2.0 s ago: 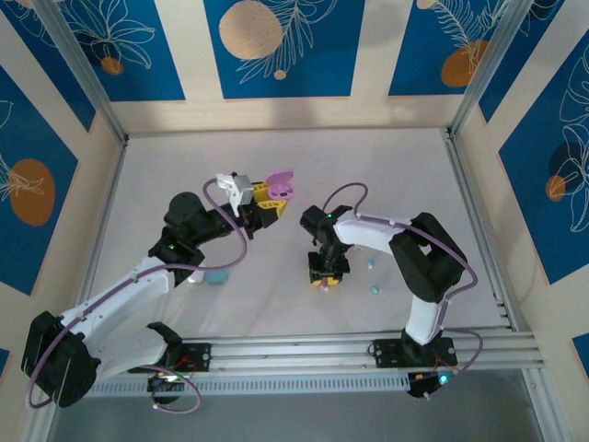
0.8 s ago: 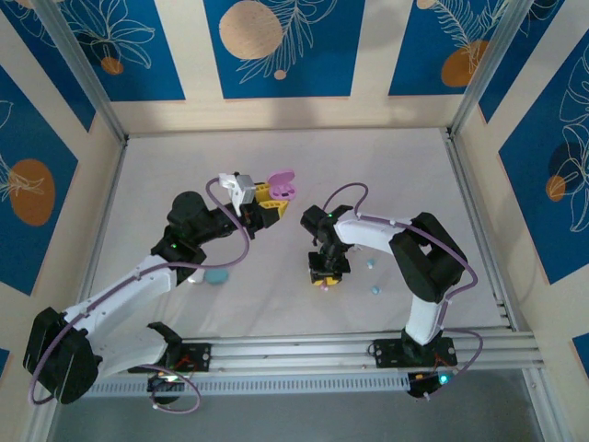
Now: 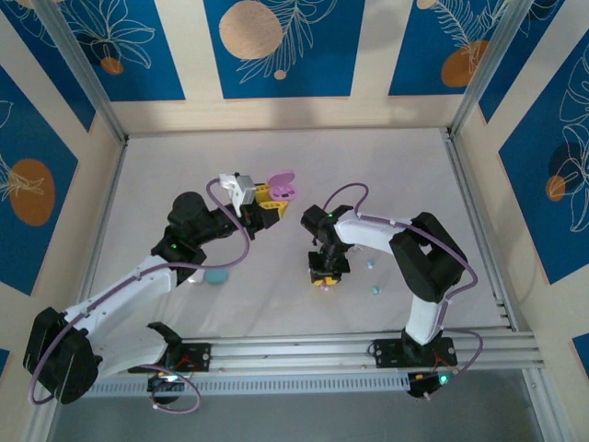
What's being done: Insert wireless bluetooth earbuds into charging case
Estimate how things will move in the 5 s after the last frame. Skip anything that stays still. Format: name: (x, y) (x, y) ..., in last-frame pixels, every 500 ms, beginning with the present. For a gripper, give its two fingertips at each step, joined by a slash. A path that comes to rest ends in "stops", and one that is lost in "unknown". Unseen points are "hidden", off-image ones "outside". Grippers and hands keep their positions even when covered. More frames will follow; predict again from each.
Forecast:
pink earbud charging case: (282, 187) (282, 188) (282, 187) (282, 187) (288, 189) (295, 191) stops
pink earbud: (325, 286) (325, 286) (325, 286) (323, 264) (322, 236) (321, 208) (313, 196) (308, 195) stops
robot's left gripper: (281, 190)/(286, 198) (281, 190)/(286, 199) (281, 190)/(286, 199) (281, 190)/(286, 199) (287, 191)/(292, 199) (294, 193)/(299, 202) stops
robot's right gripper: (324, 277)/(332, 277) (325, 277)/(332, 277) (325, 278)/(332, 277) (327, 252)/(331, 252) (337, 196)/(338, 199) (329, 183)/(330, 186) (313, 181)/(315, 184) (310, 179)/(312, 181) (308, 179)/(312, 181) stops

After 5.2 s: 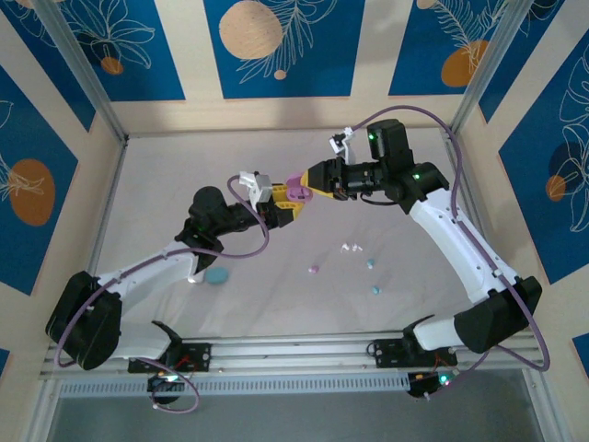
pink earbud charging case: (298, 190) (296, 187) (294, 185) (291, 184) (286, 185) (265, 183) (245, 181) stops
pink earbud: (304, 192) (302, 190) (300, 188) (298, 187) (292, 188) (272, 187) (252, 185) stops
robot's left gripper: (299, 191)/(303, 200) (297, 189)/(301, 199) (293, 186)/(298, 196) (291, 186)/(296, 195) (286, 186)/(291, 195) (268, 184)/(274, 192) (243, 184)/(250, 192) stops
robot's right gripper: (307, 174)/(316, 178) (313, 171)/(323, 175) (357, 173)/(367, 179) (352, 198)/(362, 206) (337, 212)/(347, 219) (327, 225)/(338, 232) (320, 228)/(333, 233) (317, 239)/(330, 242) (309, 249)/(321, 251) (318, 265)/(331, 268) (316, 264)/(328, 268)

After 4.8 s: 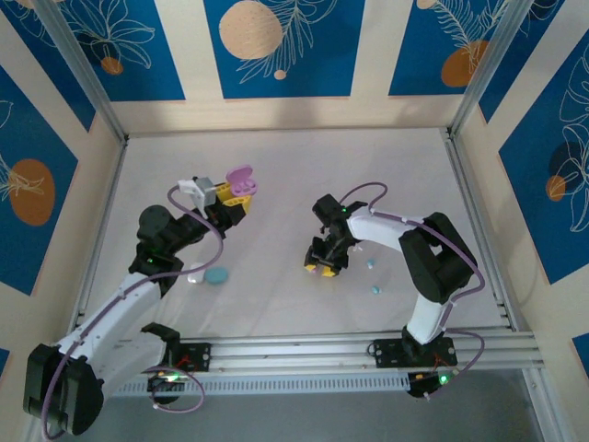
pink earbud: (314, 269) (314, 269) (313, 269) (311, 268) (312, 268) (312, 268) (310, 267) (304, 265) stops
robot's right gripper: (316, 264)/(328, 268) (315, 264)/(327, 268) (312, 260)/(324, 263) (310, 255)/(321, 259) (308, 252)/(320, 256) (312, 256)/(324, 259) (311, 261)/(320, 262) (305, 256)/(314, 257) (302, 255)/(314, 257) (299, 256)/(309, 257) (300, 255)/(309, 256)

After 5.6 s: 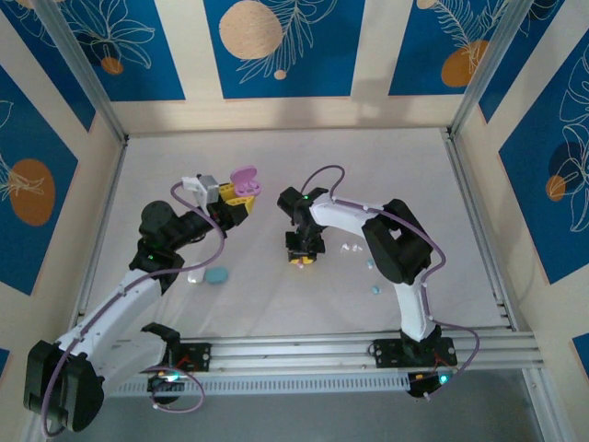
pink earbud charging case: (245, 182) (246, 182) (247, 182) (247, 182) (246, 182) (246, 182) (246, 182) (252, 182) (259, 184) (262, 184) (269, 186)
pink earbud: (252, 186) (253, 186) (254, 186) (254, 186) (253, 186) (253, 186) (253, 186) (260, 186) (266, 188) (270, 188) (276, 190)
pink earbud: (301, 264) (300, 264) (300, 263) (300, 263) (300, 263) (300, 263) (302, 260) (304, 230) (303, 201) (292, 193) (275, 190)
robot's left gripper: (245, 186)/(251, 193) (245, 186)/(252, 193) (245, 186)/(252, 193) (245, 186)/(252, 193) (245, 186)/(252, 193) (245, 186)/(252, 193) (245, 186)/(251, 193) (252, 186)/(258, 193) (259, 188)/(264, 195) (262, 188)/(268, 195) (269, 189)/(274, 196)
robot's right gripper: (301, 256)/(309, 256) (301, 256)/(308, 256) (300, 255)/(308, 255) (299, 254)/(307, 254) (300, 255)/(307, 254) (302, 255)/(307, 255) (304, 250)/(309, 250) (305, 220)/(310, 221) (305, 186)/(309, 188) (294, 177)/(298, 180) (279, 172)/(283, 175)

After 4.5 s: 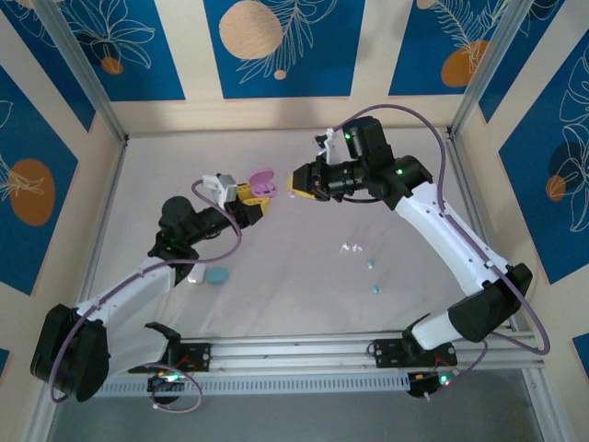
pink earbud: (292, 193) (275, 190) (267, 191) stops
robot's right gripper: (294, 177)/(298, 180) (278, 172)/(282, 175) (268, 175)/(272, 177) (268, 176)/(273, 178) (269, 176)/(275, 178) (269, 176)/(277, 177) (270, 177)/(278, 178) (269, 176)/(277, 178) (269, 176)/(278, 178) (269, 175)/(279, 177) (276, 169)/(286, 170)

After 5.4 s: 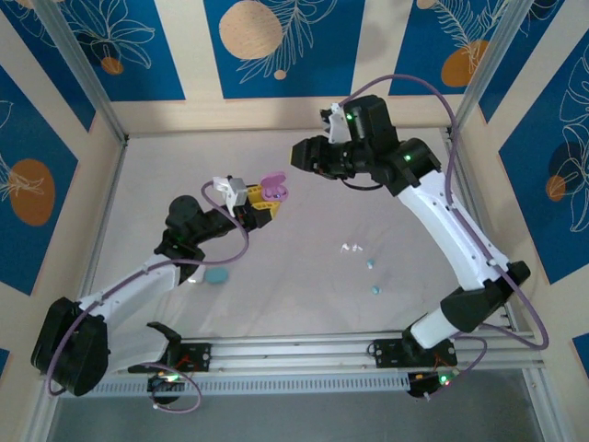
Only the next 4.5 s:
pink earbud charging case: (274, 188) (274, 188) (275, 187) (277, 185) (281, 184) (292, 186) (301, 195) (295, 199) (296, 205) hidden
robot's left gripper: (273, 190)/(278, 199) (274, 189)/(279, 197) (274, 184)/(279, 193) (277, 181)/(282, 190) (280, 181)/(284, 190) (273, 179)/(285, 197) (237, 187)/(259, 201) (226, 199)/(249, 209) (223, 199)/(247, 209) (210, 199)/(236, 205)
robot's right gripper: (298, 150)/(310, 154) (279, 160)/(291, 164) (285, 176)/(295, 183) (280, 177)/(286, 186) (282, 177)/(285, 182) (301, 176)/(304, 181) (310, 193)/(314, 198) (296, 190)/(300, 194) (299, 202)/(307, 207) (304, 196)/(318, 199)

